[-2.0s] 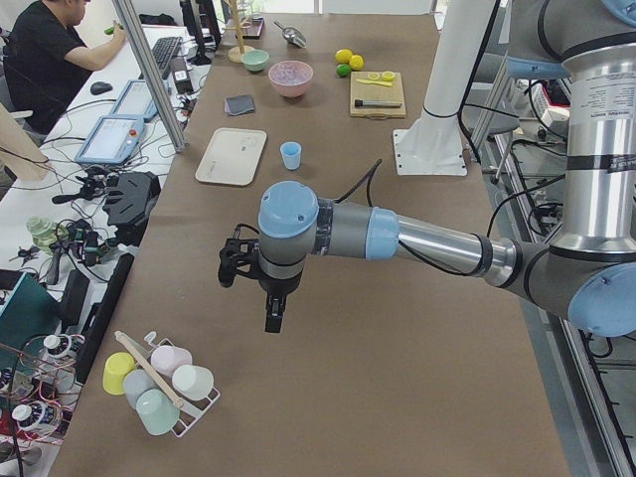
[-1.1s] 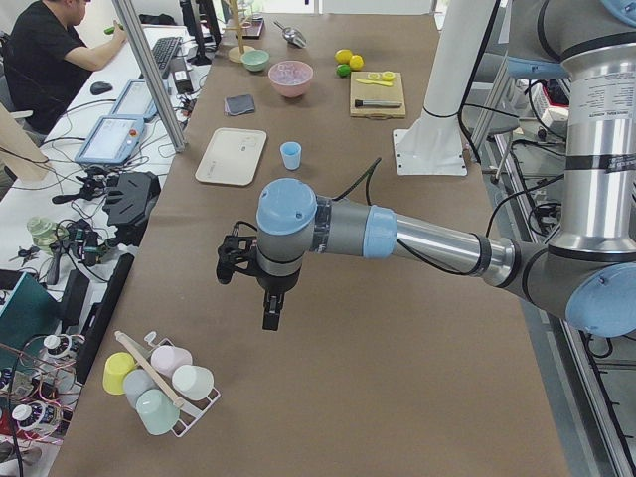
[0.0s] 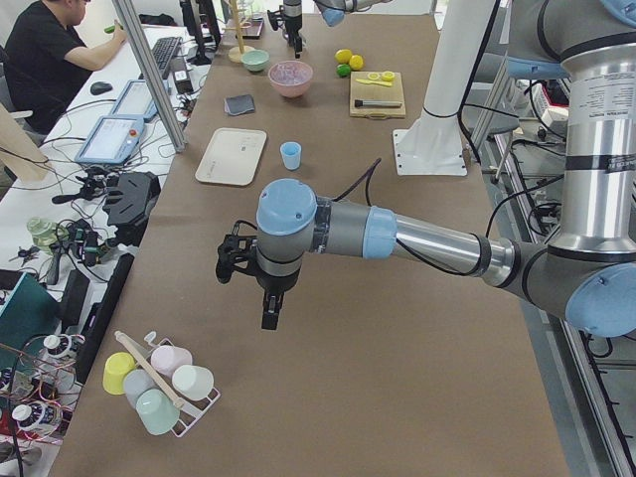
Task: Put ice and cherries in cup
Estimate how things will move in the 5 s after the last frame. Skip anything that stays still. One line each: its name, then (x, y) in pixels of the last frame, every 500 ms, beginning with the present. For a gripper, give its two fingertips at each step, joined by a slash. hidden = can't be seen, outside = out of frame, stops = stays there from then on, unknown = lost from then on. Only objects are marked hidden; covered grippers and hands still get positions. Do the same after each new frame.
clear ice cube: (298, 81) (298, 81) (298, 81) (298, 81) (298, 79) (296, 76) (297, 95) (297, 118) (292, 132) hidden hidden
robot's right gripper: (299, 59)/(293, 48) (297, 71)/(297, 60) (297, 80)/(299, 71) (300, 84)/(301, 77) (300, 84)/(301, 81) (298, 78)/(298, 75) (299, 86)/(300, 83) (299, 118)/(301, 114) (294, 134)/(296, 130) (293, 133)/(299, 122) (300, 101)/(303, 89)

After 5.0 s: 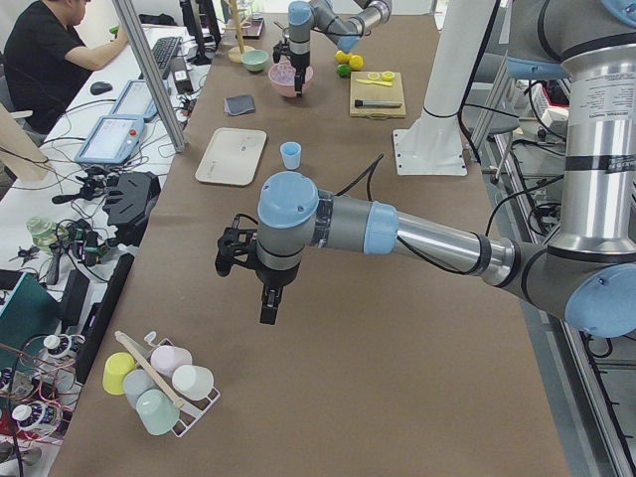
robot's right gripper: (300, 98)/(303, 86) (300, 77)/(299, 65) (297, 74)/(294, 63) (295, 78)/(293, 69) (298, 84)/(294, 75) (298, 85)/(294, 78) (298, 85)/(295, 80) (297, 86)/(294, 81) (295, 88)/(292, 83) (291, 86)/(290, 83) (294, 77)/(293, 74)

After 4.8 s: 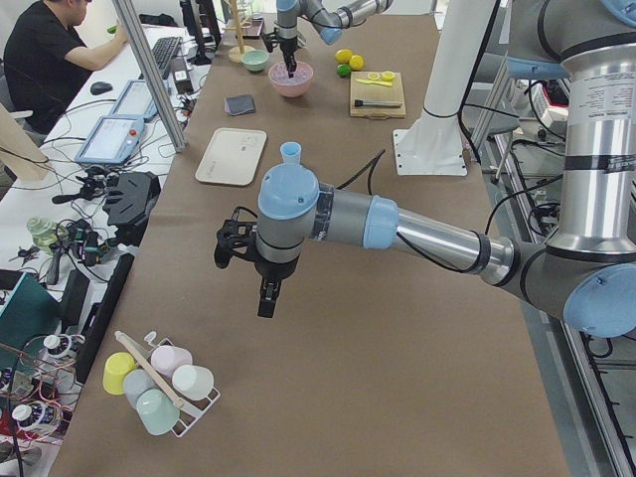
clear ice cube: (291, 77) (291, 99) (290, 121) (290, 143) hidden hidden hidden hidden hidden hidden hidden
robot's right gripper: (292, 78)/(290, 75) (297, 93)/(297, 90) (292, 136)/(294, 132) (291, 144)/(293, 140) (293, 130)/(298, 119) (302, 93)/(301, 79) (303, 77)/(300, 63) (299, 79)/(296, 68) (296, 81)/(294, 71) stops

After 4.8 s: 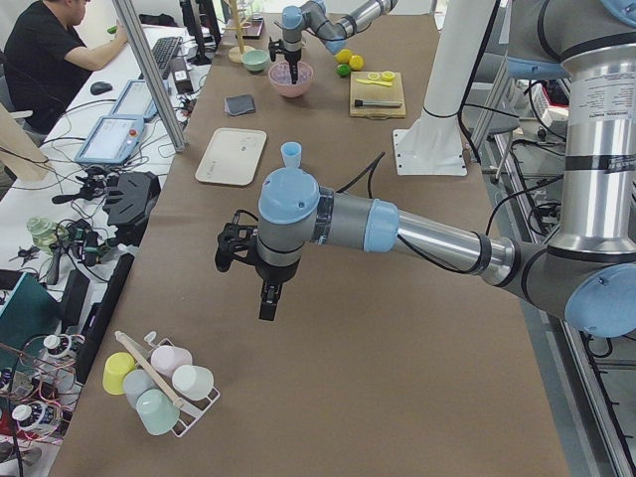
clear ice cube: (294, 81) (293, 79) (293, 76) (292, 74) (294, 104) (295, 132) hidden hidden hidden hidden hidden
robot's left gripper: (267, 314)/(274, 276) (267, 314)/(275, 276) (267, 314)/(275, 276) (267, 314)/(275, 277) (265, 314)/(273, 277) (266, 317)/(274, 279) (266, 318)/(273, 280) (263, 316)/(271, 278) (245, 285)/(256, 252) (241, 247)/(254, 219) (233, 237)/(247, 213)
robot's right gripper: (295, 84)/(294, 75) (294, 84)/(294, 77) (291, 81)/(291, 77) (293, 75)/(292, 72) (296, 111)/(296, 108) (296, 133)/(298, 130) (296, 135)/(298, 131) (292, 132)/(298, 119) (284, 77)/(286, 67) (287, 18)/(289, 10) outside

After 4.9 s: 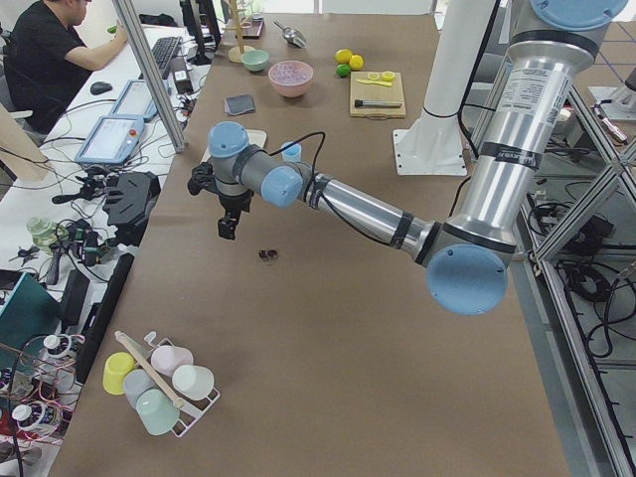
dark red cherries: (267, 255) (267, 255) (267, 255) (267, 255) (268, 254) (266, 242) (265, 211) (277, 184) (289, 156) stops
robot's left gripper: (232, 238)/(246, 213) (237, 234)/(250, 211) (240, 255)/(249, 232) (253, 265)/(258, 243) (259, 264)/(263, 248) (266, 253)/(268, 247) (255, 203)/(256, 198) (272, 147)/(272, 142) (288, 138)/(287, 132) (284, 154)/(281, 134) (240, 215)/(241, 189)

